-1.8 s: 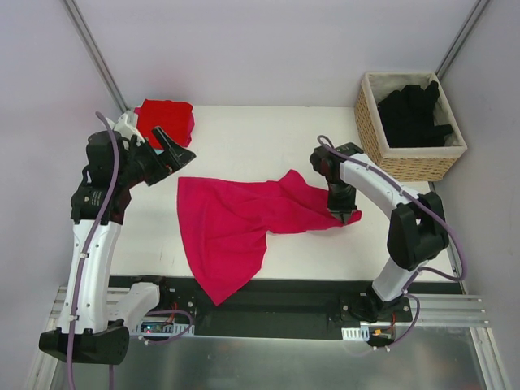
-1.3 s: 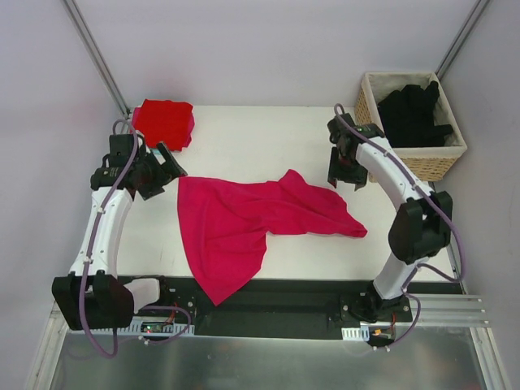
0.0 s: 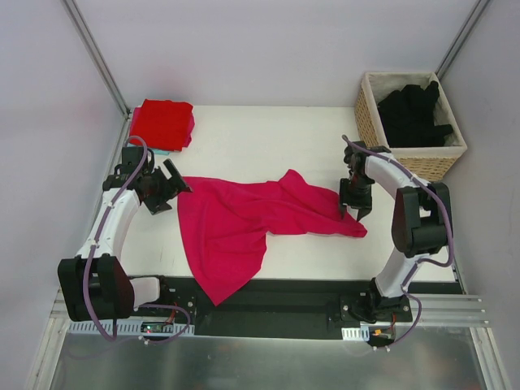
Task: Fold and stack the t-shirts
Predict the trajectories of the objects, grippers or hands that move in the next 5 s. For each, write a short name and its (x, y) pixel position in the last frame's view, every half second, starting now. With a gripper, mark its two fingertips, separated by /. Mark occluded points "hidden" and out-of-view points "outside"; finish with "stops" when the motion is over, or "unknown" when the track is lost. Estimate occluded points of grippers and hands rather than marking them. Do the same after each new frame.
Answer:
robot's left gripper: (171, 205)/(191, 190) (171, 204)/(191, 189) (171, 204)/(191, 188) (172, 204)/(191, 189) (173, 215)/(193, 200) (176, 197)/(194, 184) (180, 182)/(194, 172) (195, 178)/(196, 177) (194, 182)/(194, 182) stops
robot's right gripper: (344, 218)/(357, 220) (346, 210)/(357, 212) (342, 211)/(349, 213) (344, 213)/(344, 213) (351, 196)/(351, 196) (352, 200)/(352, 200) (354, 200)/(354, 200) (353, 200)/(353, 200) (347, 201)/(361, 202) (346, 207)/(355, 207) (345, 208)/(352, 208)

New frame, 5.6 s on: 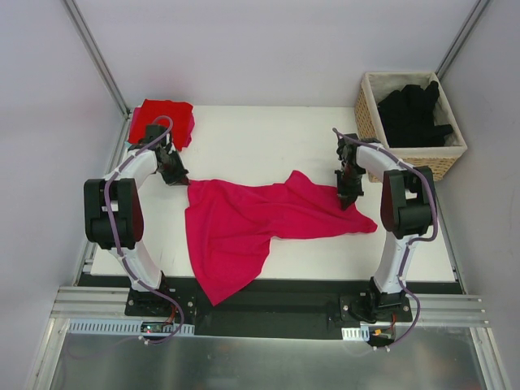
magenta t-shirt: (256, 223) (256, 223) (256, 223) (256, 223) (256, 223) (256, 223) (256, 223) (255, 223) (256, 222) (258, 221) (252, 178)
robot's left gripper: (189, 183)/(190, 182) (189, 183)/(190, 183) (188, 182)/(188, 182) (187, 181)/(188, 181) (186, 180)/(187, 180) (186, 180)/(187, 180) (186, 180)/(187, 180) (186, 180)/(187, 180) (184, 178)/(185, 178) (185, 178)/(185, 178) (178, 135)/(179, 135)
robot's right gripper: (344, 209)/(344, 209) (341, 206)/(352, 207) (339, 207)/(349, 208) (339, 210)/(343, 210) (343, 208)/(343, 208) (342, 190)/(351, 191) (341, 202)/(351, 203) (339, 205)/(348, 206) (343, 207)/(343, 207) (351, 185)/(351, 185) (368, 161)/(368, 161)

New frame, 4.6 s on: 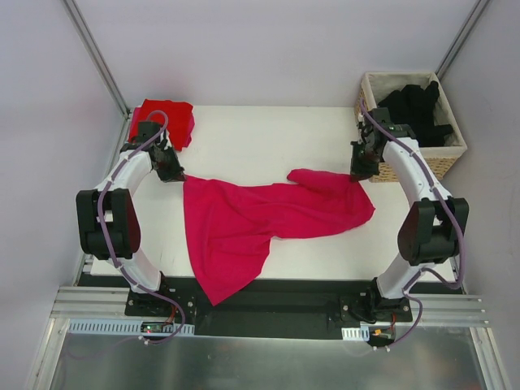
magenta t-shirt: (258, 219) (250, 167) (222, 165) (209, 178) (219, 190) (221, 191) (220, 191) (220, 191) (234, 185) (276, 156) (278, 153)
robot's left gripper: (185, 178)/(186, 178) (172, 116)/(172, 115) (152, 99)/(152, 98) (164, 134)/(165, 134) (183, 193)/(184, 193) (184, 199)/(185, 199) (183, 193)/(184, 193) (184, 191)/(184, 191) (179, 172)/(179, 172) (163, 130)/(163, 130) (123, 107)/(123, 106)
robot's right gripper: (353, 181)/(353, 181) (374, 148)/(374, 148) (425, 95)/(425, 95) (387, 136)/(387, 136) (332, 171)/(332, 171) (302, 172)/(310, 173) (300, 171)/(307, 173) (297, 180)/(302, 181) (309, 167)/(309, 167) (378, 87)/(378, 87) (423, 85)/(423, 85)

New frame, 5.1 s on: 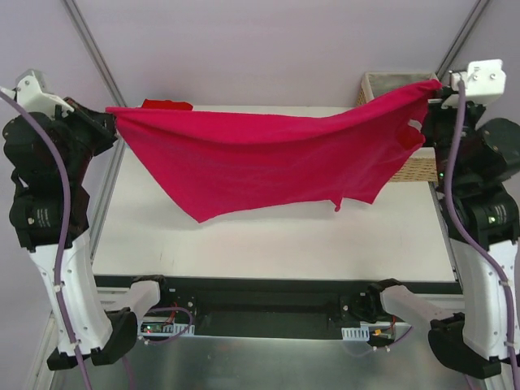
magenta t-shirt: (276, 154) (275, 190) (269, 231) (268, 237) (270, 225) (272, 210) (271, 204) stops
robot's left gripper: (110, 114)/(111, 113) (53, 152)/(54, 152) (107, 168)/(108, 168) (150, 184)/(150, 183) (156, 167)/(157, 166) (164, 143)/(165, 142) (159, 136)/(175, 128) (159, 178)/(173, 171) (163, 216)/(180, 207) (163, 220)/(179, 210) (161, 214)/(177, 205)
robot's right gripper: (440, 87)/(440, 87) (513, 143)/(513, 143) (426, 165)/(426, 165) (372, 177)/(372, 177) (363, 153)/(363, 153) (358, 143)/(358, 143) (350, 132)/(365, 133) (351, 164)/(365, 167) (348, 212)/(361, 217) (360, 222)/(372, 227) (359, 223)/(368, 227)

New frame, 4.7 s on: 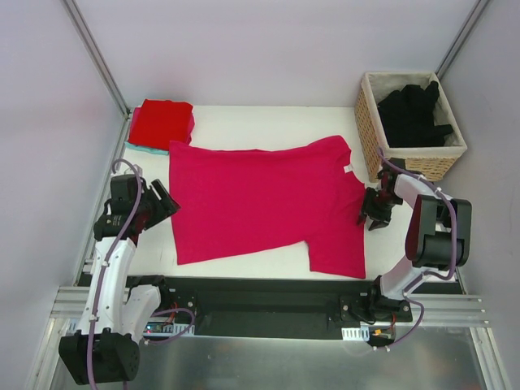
magenta t-shirt: (270, 202) (270, 202) (270, 202) (270, 202) (270, 202) (270, 202) (270, 202) (272, 190) (276, 173) (280, 156) (284, 167)
robot's left gripper: (161, 215)/(178, 206) (161, 219)/(177, 210) (166, 236)/(182, 224) (172, 261)/(185, 248) (170, 273)/(182, 260) (172, 273)/(184, 258) (173, 271)/(184, 259) (177, 264)/(185, 256) (177, 229)/(178, 229) (152, 147)/(153, 146) (120, 131)/(121, 130)
robot's right gripper: (359, 224)/(369, 228) (359, 221)/(364, 223) (353, 215)/(353, 215) (355, 212)/(355, 212) (355, 211)/(356, 211) (356, 209)/(357, 209) (357, 210)/(357, 210) (357, 209)/(357, 209) (360, 195)/(360, 195) (394, 122)/(394, 122) (445, 105)/(445, 105)

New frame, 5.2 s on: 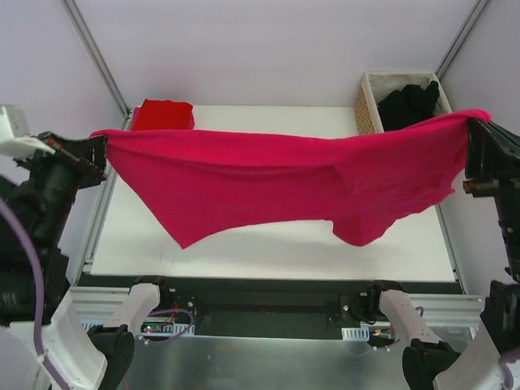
magenta t-shirt: (286, 176) (281, 218) (275, 233) (278, 218) (280, 184) (278, 148) (269, 183) (261, 217) (270, 222) (268, 208) (269, 201)
robot's left gripper: (102, 133)/(103, 133) (76, 161)/(77, 161) (101, 182)/(103, 182) (101, 180)/(102, 179) (131, 136)/(132, 136) (134, 96)/(135, 96) (103, 133)/(104, 133) (92, 165)/(93, 164) (138, 162)/(140, 161) (157, 161)/(158, 161) (164, 156)/(165, 155)
robot's right gripper: (474, 111)/(474, 111) (478, 140)/(478, 140) (419, 170)/(419, 170) (422, 164)/(422, 164) (403, 111)/(403, 111) (406, 64)/(406, 64) (422, 101)/(422, 101) (423, 148)/(423, 148) (384, 144)/(384, 144) (361, 144)/(361, 144) (354, 137)/(354, 137)

